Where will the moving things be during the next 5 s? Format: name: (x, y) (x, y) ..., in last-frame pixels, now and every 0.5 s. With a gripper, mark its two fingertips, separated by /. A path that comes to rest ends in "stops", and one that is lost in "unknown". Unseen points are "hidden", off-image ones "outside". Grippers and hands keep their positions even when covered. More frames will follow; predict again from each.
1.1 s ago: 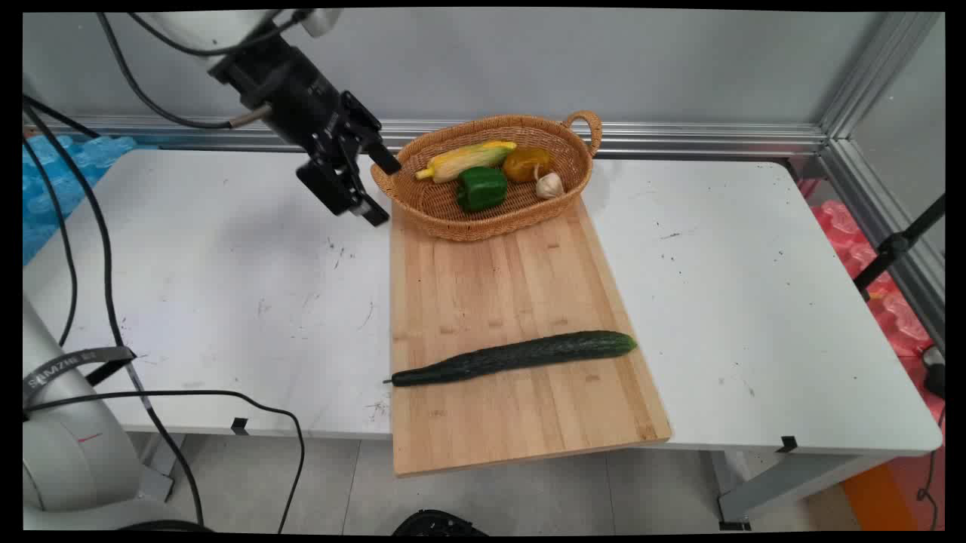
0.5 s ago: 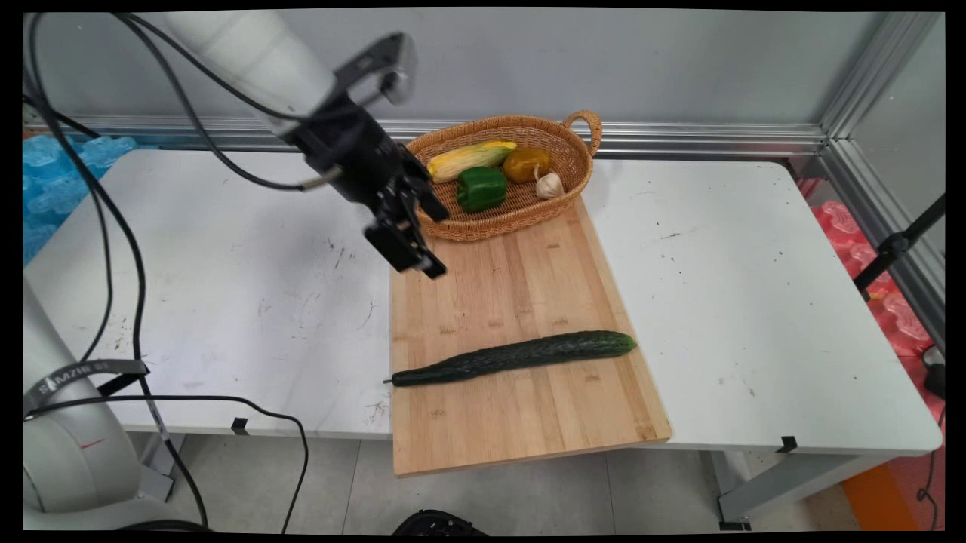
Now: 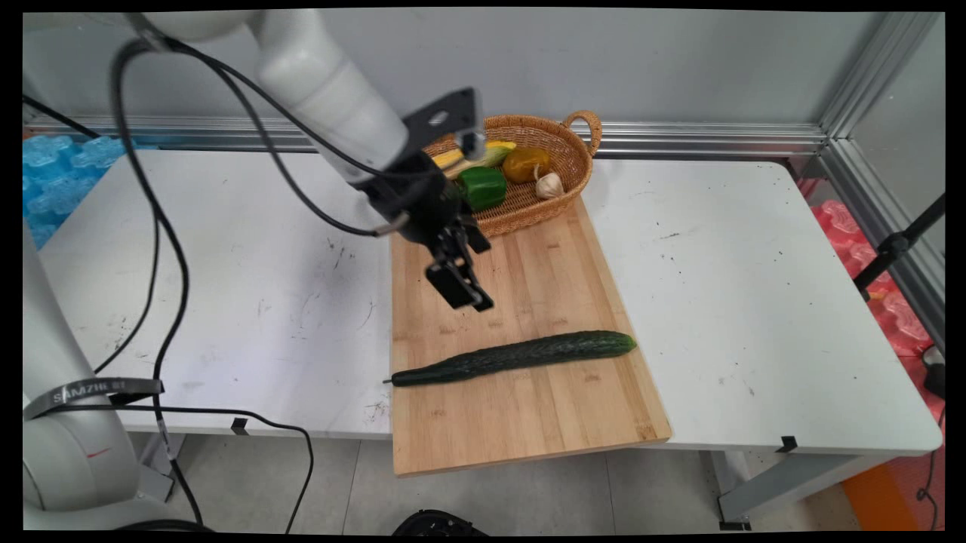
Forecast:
dark green cucumber: (515, 356) (515, 356) (515, 356) (515, 354) (516, 352) (518, 339) (511, 296) (497, 221) (498, 167) (499, 117) (497, 124)
robot gripper: (486, 306)/(485, 247) (521, 334)/(516, 274) (528, 356)/(522, 299) (529, 361)/(524, 316) (530, 364)/(526, 333) (530, 351)/(527, 324) (520, 308)/(519, 283) (506, 233)/(504, 209) (505, 180)/(505, 157) (504, 130)/(505, 109) (503, 137)/(504, 116)

